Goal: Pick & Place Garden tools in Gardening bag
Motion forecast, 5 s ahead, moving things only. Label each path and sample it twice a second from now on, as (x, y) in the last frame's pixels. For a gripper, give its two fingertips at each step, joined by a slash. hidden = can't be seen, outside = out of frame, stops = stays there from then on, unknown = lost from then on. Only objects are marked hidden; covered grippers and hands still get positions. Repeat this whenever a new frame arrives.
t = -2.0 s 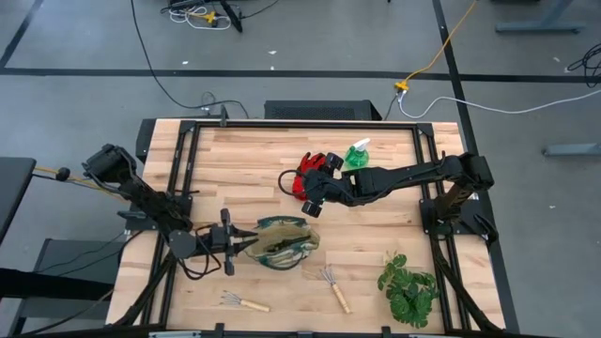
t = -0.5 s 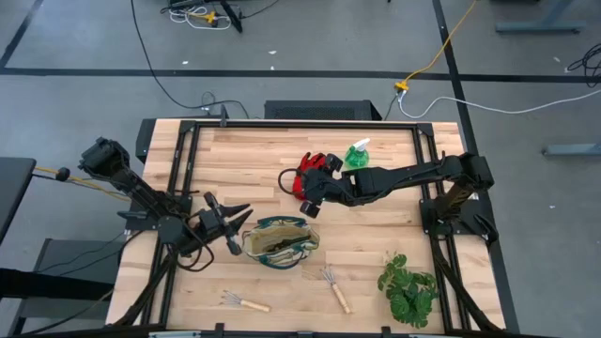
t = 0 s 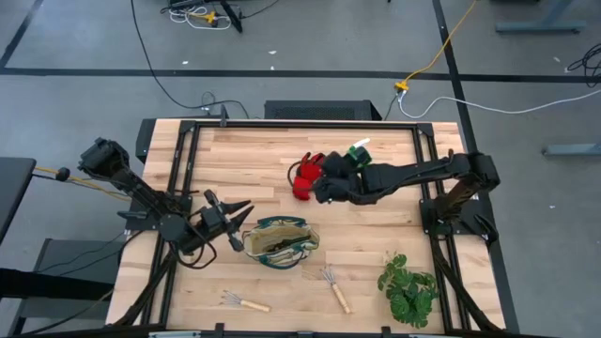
green spray bottle: (357, 156) (357, 156) (357, 156) (357, 156) (357, 156) (357, 156) (357, 156) (357, 155) (354, 155) (342, 158) (322, 162)
robot's right gripper: (325, 164)/(335, 157) (341, 160)/(352, 155) (348, 165)/(358, 162) (342, 159)/(352, 157) (345, 156)/(354, 153) (345, 155)/(355, 153) (344, 152)/(353, 150) (346, 152)/(349, 151) (340, 152)/(342, 152) (327, 157)/(329, 156) (316, 171)/(317, 170)

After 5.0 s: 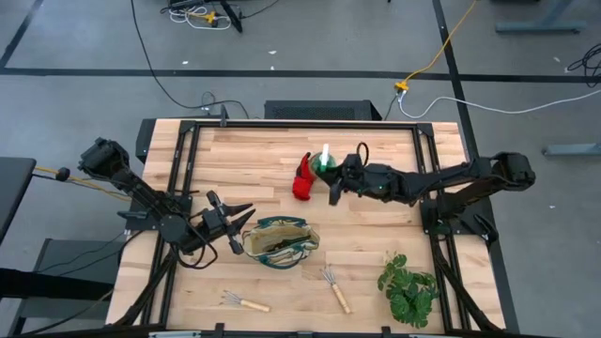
green spray bottle: (322, 162) (309, 184) (295, 205) (283, 223) (277, 229) (271, 235) (266, 240) (262, 244) stops
robot's right gripper: (316, 171)/(317, 170) (308, 193)/(308, 191) (306, 217)/(306, 215) (281, 244)/(281, 241) (268, 255)/(268, 252) (267, 256)/(268, 253) (265, 259)/(266, 256) (263, 261)/(263, 259) stops

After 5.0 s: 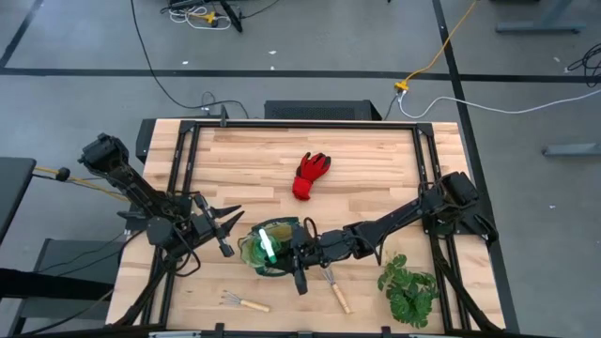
green spray bottle: (262, 248) (264, 248) (265, 248) (266, 247) (268, 246) (269, 245) (269, 245) (270, 245) (272, 246) stops
robot's right gripper: (265, 263)/(265, 261) (264, 263)/(264, 261) (261, 263)/(262, 260) (263, 261)/(263, 259) (261, 258)/(262, 253) (261, 261)/(263, 252) (261, 269)/(263, 253) (262, 267)/(266, 249) (262, 271)/(268, 253) (266, 270)/(273, 252) (267, 279)/(273, 260)

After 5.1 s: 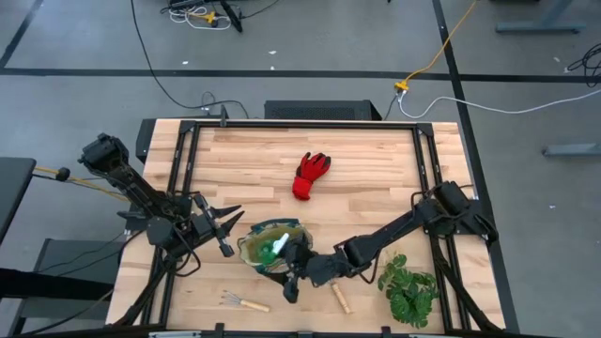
robot's right gripper: (264, 273)/(269, 255) (267, 271)/(273, 253) (267, 280)/(272, 261) (270, 281)/(273, 262) (280, 248)/(287, 230) (283, 232)/(291, 216) (313, 249)/(321, 235) (329, 275)/(337, 261) (333, 288)/(343, 275) (334, 296)/(345, 284) (332, 300)/(342, 288)

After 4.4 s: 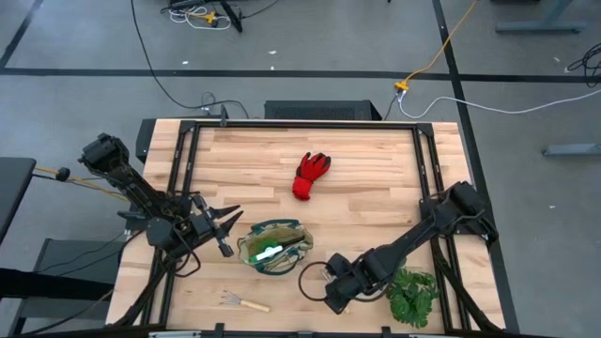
wooden-handled garden fork: (336, 289) hidden hidden hidden hidden hidden hidden (328, 288) (300, 276) (285, 255) (284, 245)
robot's right gripper: (335, 295)/(345, 283) (332, 299)/(343, 288) (332, 302)/(343, 292) (331, 302)/(342, 291) (335, 299)/(342, 293) (339, 297)/(341, 295) (335, 296)/(336, 294) (326, 296)/(327, 294) (295, 287)/(296, 285) (285, 259)/(286, 256) (282, 238)/(283, 235)

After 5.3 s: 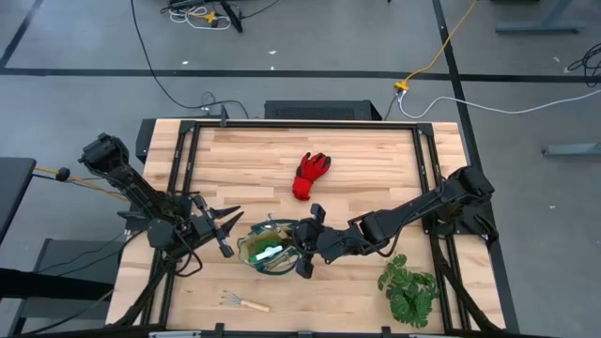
robot's left gripper: (240, 207)/(243, 212) (240, 207)/(243, 212) (240, 207)/(243, 212) (240, 207)/(243, 211) (240, 207)/(243, 211) (240, 207)/(243, 211) (240, 207)/(243, 212) (242, 212)/(244, 217) (241, 245)/(241, 252) (239, 295)/(236, 301) (238, 305)/(235, 311)

